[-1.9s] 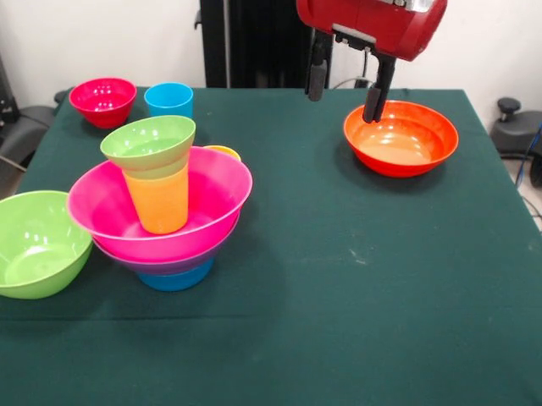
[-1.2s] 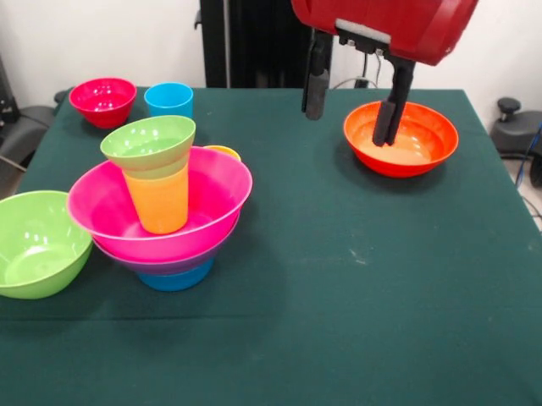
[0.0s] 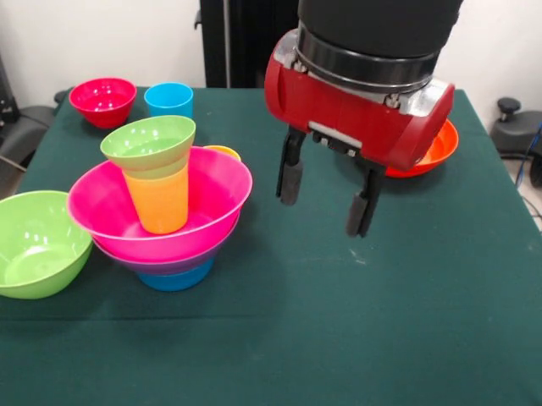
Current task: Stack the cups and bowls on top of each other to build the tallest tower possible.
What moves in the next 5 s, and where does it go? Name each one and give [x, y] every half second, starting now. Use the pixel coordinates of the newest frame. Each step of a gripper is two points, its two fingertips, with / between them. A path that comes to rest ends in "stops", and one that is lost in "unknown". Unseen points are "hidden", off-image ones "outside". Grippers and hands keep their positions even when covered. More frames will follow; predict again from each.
gripper: [342, 236]/[292, 211] [281, 241]/[236, 214] [206, 266]/[167, 239] [180, 274]/[144, 246] [150, 283]/[118, 256] [103, 287]/[75, 260] [87, 282]/[61, 255] [75, 281]/[51, 255] [66, 281]/[45, 256] [61, 286]/[41, 262] [79, 292]/[59, 271]

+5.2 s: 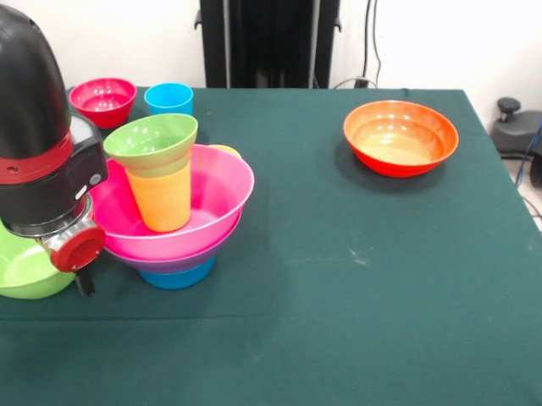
large green bowl: [36, 244] [36, 244] [36, 244] [36, 244] [25, 233] [21, 229] [11, 227] [6, 227] [5, 224] [2, 208] [0, 167]
gripper: [86, 291]/[66, 270] [82, 289]/[62, 268] [80, 288]/[60, 267] [74, 285]/[54, 264] [51, 275]/[32, 256] [33, 284]/[15, 265] [32, 277]/[26, 272] [25, 272]/[23, 270] [26, 270]/[24, 268] [18, 246]/[18, 246] [9, 209]/[9, 209]

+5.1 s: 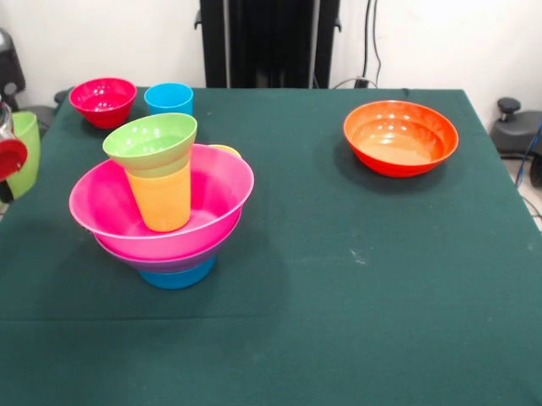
large green bowl: [0, 159] [0, 97] [0, 23] [2, 3] [29, 28] [78, 73] [121, 109] [139, 116] [147, 114] [149, 100] [156, 70]
gripper: [7, 201]/[7, 201] outside outside outside [57, 56]/[57, 56] [143, 105]/[143, 105] [195, 137]/[195, 137] [210, 149]/[210, 149] [219, 146]/[219, 146] [214, 138]/[214, 138] [224, 101]/[224, 101]

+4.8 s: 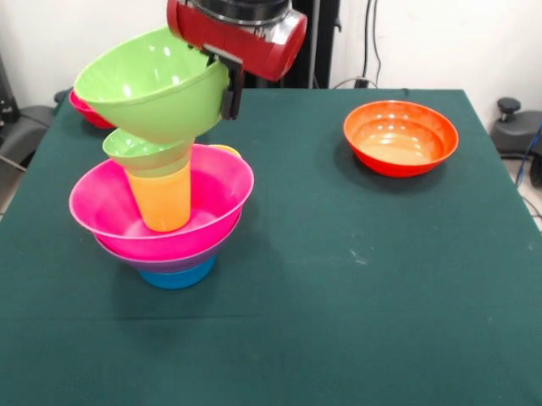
large green bowl: [153, 85] [161, 49] [148, 62] [128, 70] [123, 69] [129, 74] [132, 83] [138, 86] [141, 85] [137, 92] [135, 96]
gripper: [221, 116]/[221, 116] [226, 80]/[226, 80] [212, 96]/[212, 96] [191, 101]/[191, 101] [187, 99]/[187, 99] [190, 105]/[190, 105] [190, 114]/[190, 114] [196, 116]/[196, 116] [199, 115]/[199, 115] [195, 121]/[195, 121] [194, 124]/[194, 124]

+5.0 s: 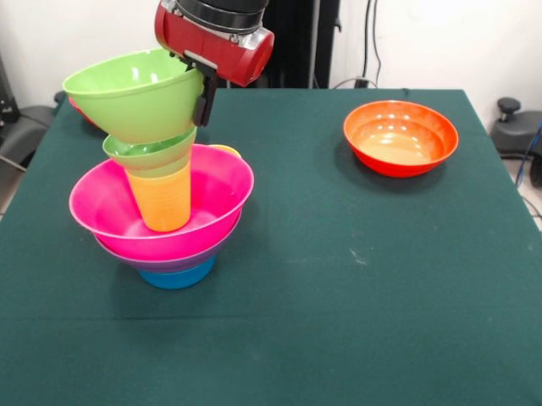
large green bowl: [135, 96] [137, 96] [136, 94] [134, 97] [133, 108] [132, 111] stops
gripper: [194, 124]/[194, 124] [195, 124]/[195, 124] [192, 123]/[192, 123] [189, 129]/[189, 129] [189, 137]/[189, 137] [188, 138]/[188, 138] [188, 138]/[188, 138] [188, 138]/[188, 138] [188, 138]/[188, 138] [186, 138]/[186, 138] [184, 139]/[184, 139]

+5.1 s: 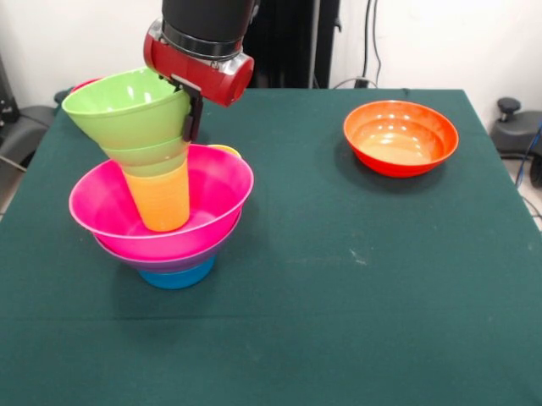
large green bowl: [129, 112] [126, 115] [120, 121] [126, 120] [123, 118] stops
gripper: [184, 140]/[184, 140] [181, 146]/[181, 146] [174, 152]/[174, 152] [191, 164]/[159, 148] [197, 170]/[165, 154] [196, 171]/[165, 155] [196, 170]/[164, 154] [194, 170]/[163, 154] [194, 169]/[162, 153] [192, 166]/[160, 150] [191, 155]/[158, 139]

